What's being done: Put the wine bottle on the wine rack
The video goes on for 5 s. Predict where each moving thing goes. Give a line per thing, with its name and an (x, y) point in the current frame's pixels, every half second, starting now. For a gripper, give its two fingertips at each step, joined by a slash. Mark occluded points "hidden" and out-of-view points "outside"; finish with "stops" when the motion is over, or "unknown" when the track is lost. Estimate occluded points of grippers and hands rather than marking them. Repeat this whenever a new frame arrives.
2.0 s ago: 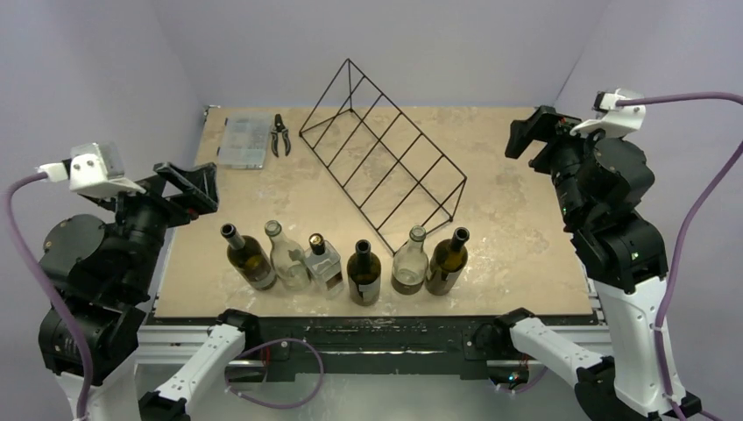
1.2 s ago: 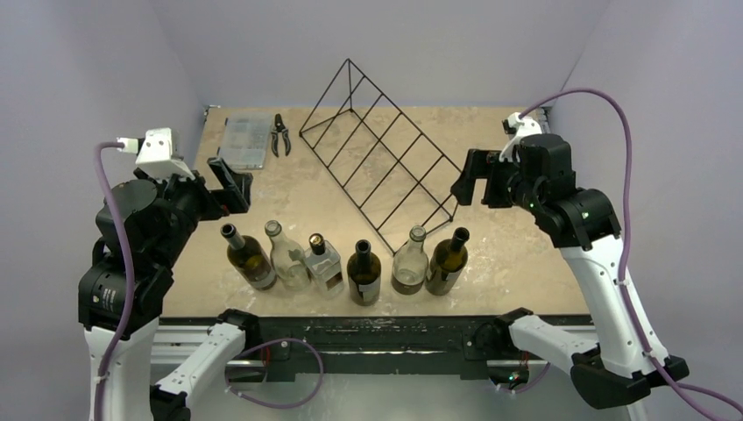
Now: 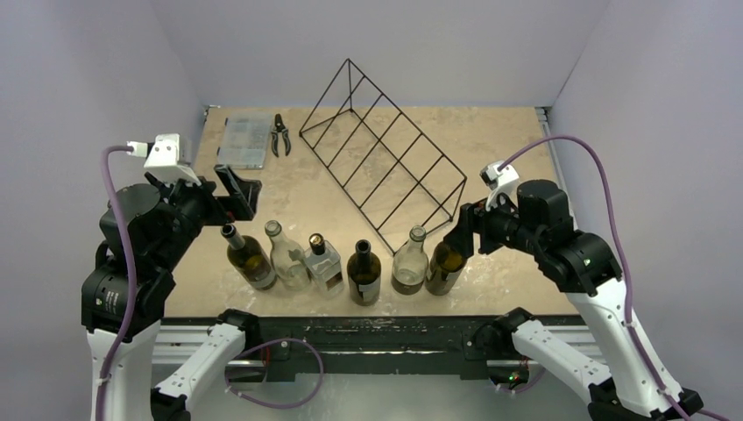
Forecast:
olive green wine bottle: (448, 262) (448, 262) (451, 261) (456, 254) (458, 235) (458, 218) (438, 205) (420, 196) (414, 199) (414, 204) (414, 209)
robot's left gripper: (216, 182)/(259, 181) (217, 183)/(260, 182) (215, 185)/(258, 184) (212, 185)/(255, 183) (204, 186)/(250, 184) (196, 189)/(242, 187) (191, 177)/(238, 175) (204, 172)/(249, 170) (203, 177)/(247, 174) stops
robot's right gripper: (445, 237)/(467, 226) (445, 237)/(461, 229) (451, 231)/(462, 226) (464, 219)/(476, 216) (472, 199)/(484, 196) (473, 174)/(486, 173) (453, 155)/(466, 155) (438, 143)/(450, 145) (438, 152)/(448, 155) (433, 159)/(443, 162) (437, 161)/(446, 164)

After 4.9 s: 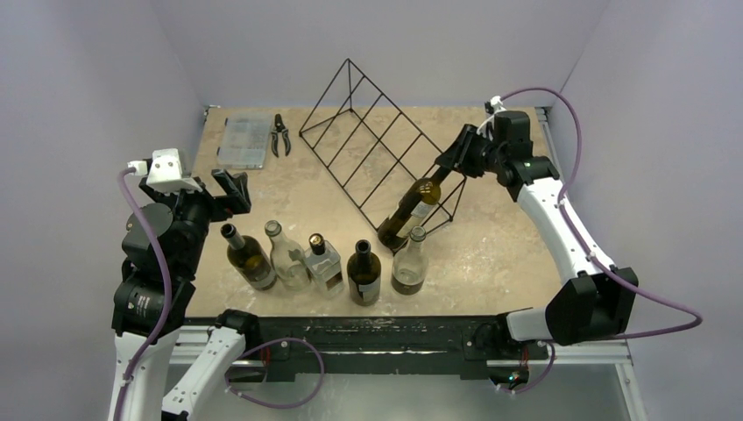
robot's right gripper: (437, 160)/(445, 164) (439, 161)/(447, 164) (444, 160)/(455, 164) (449, 159)/(468, 164) (443, 168)/(468, 169) (418, 189)/(442, 175) (399, 219)/(422, 197) (399, 237)/(421, 213) (399, 243)/(420, 222) (400, 245)/(416, 228) (400, 244)/(413, 231)

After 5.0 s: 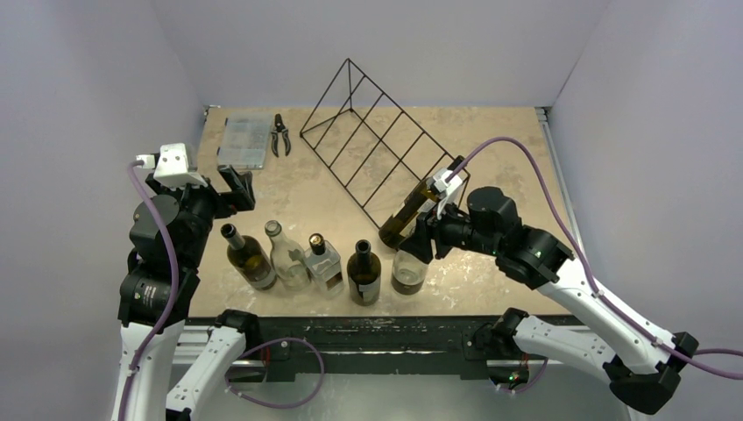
clear round bottle with dark label: (410, 263) (412, 261) (412, 269) (417, 253) (420, 232) (414, 212) (401, 188) (398, 179) (397, 182) stops
robot's left gripper: (204, 176)/(249, 172) (204, 176)/(249, 172) (205, 177)/(248, 172) (205, 177)/(248, 172) (205, 177)/(249, 172) (206, 177)/(250, 172) (207, 177)/(250, 172) (209, 178)/(252, 173) (210, 177)/(253, 174) (216, 176)/(258, 172) (220, 175)/(261, 172)
robot's right gripper: (400, 244)/(413, 231) (409, 233)/(420, 224) (414, 237)/(424, 229) (418, 225)/(428, 218) (429, 193)/(441, 187) (419, 166)/(433, 162) (419, 137)/(431, 136) (422, 130)/(433, 132) (422, 139)/(432, 142) (421, 141)/(431, 145) (417, 142)/(426, 146)

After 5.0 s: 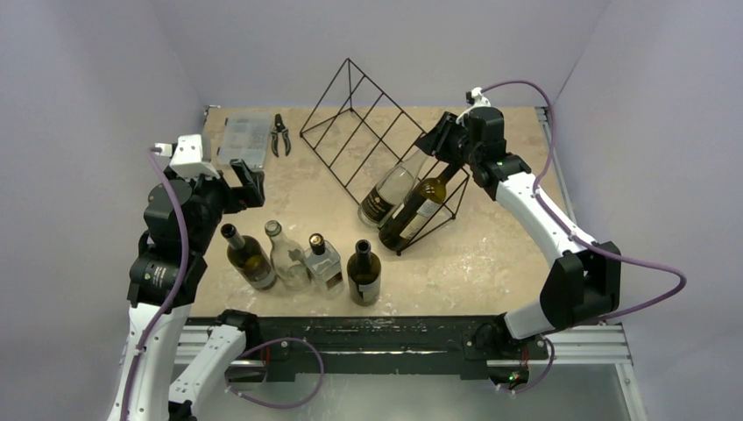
dark wine bottle with white label: (363, 274) (363, 274) (363, 274) (363, 274) (363, 274) (363, 274) (363, 274) (363, 274) (363, 274) (367, 267) (369, 239)
robot's right gripper: (417, 142)/(426, 146) (417, 143)/(427, 146) (422, 135)/(437, 138) (428, 135)/(446, 138) (423, 137)/(445, 137) (365, 176)/(389, 162) (346, 238)/(363, 201) (346, 266)/(363, 229) (349, 263)/(363, 241) (361, 257)/(367, 246) (370, 215)/(379, 206)

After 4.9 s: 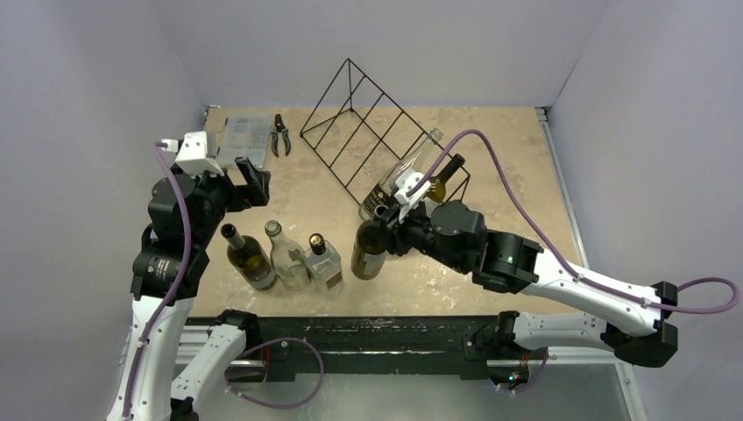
dark wine bottle with white label: (370, 245) (361, 192) (375, 155) (374, 148) (377, 159) (372, 166) (371, 164) (374, 164) stops
robot's right gripper: (369, 222)/(378, 213) (386, 155)/(396, 152) (413, 113)/(421, 118) (403, 110)/(411, 116) (399, 123)/(408, 127) (390, 129)/(399, 132) (386, 127)/(397, 131) (386, 121)/(403, 126) (373, 128)/(395, 129) (361, 170)/(388, 162) (380, 191)/(411, 178)

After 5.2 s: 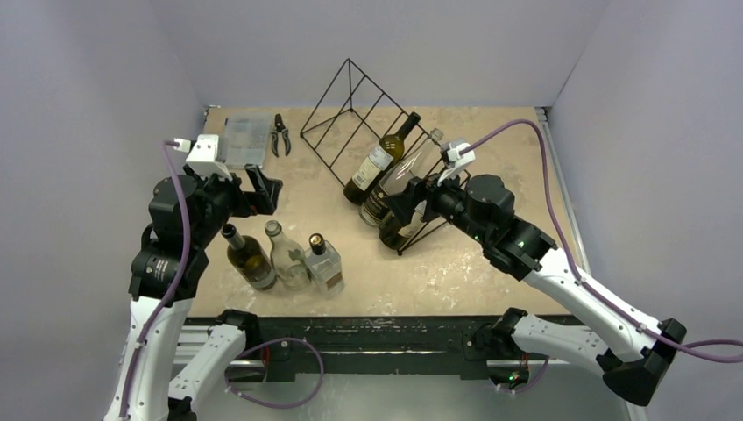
square clear bottle with gold cap: (324, 266) (324, 266) (324, 266) (324, 266) (324, 266) (324, 266) (324, 264) (332, 246) (337, 217) (329, 179) (325, 151)
robot's left gripper: (241, 179)/(280, 181) (256, 188)/(292, 200) (209, 205)/(252, 209) (191, 225)/(234, 220) (186, 209)/(229, 202) (182, 190)/(227, 183) (172, 203)/(217, 190) (167, 206)/(212, 191) (169, 206)/(214, 192) stops
robot's right gripper: (386, 197)/(416, 183) (385, 206)/(414, 191) (326, 253)/(348, 224) (300, 252)/(325, 226) (302, 257)/(322, 238) (308, 251)/(319, 241) (311, 248)/(321, 239) (320, 228)/(330, 219) (333, 189)/(344, 183) (321, 139)/(334, 134) (319, 108)/(331, 104)

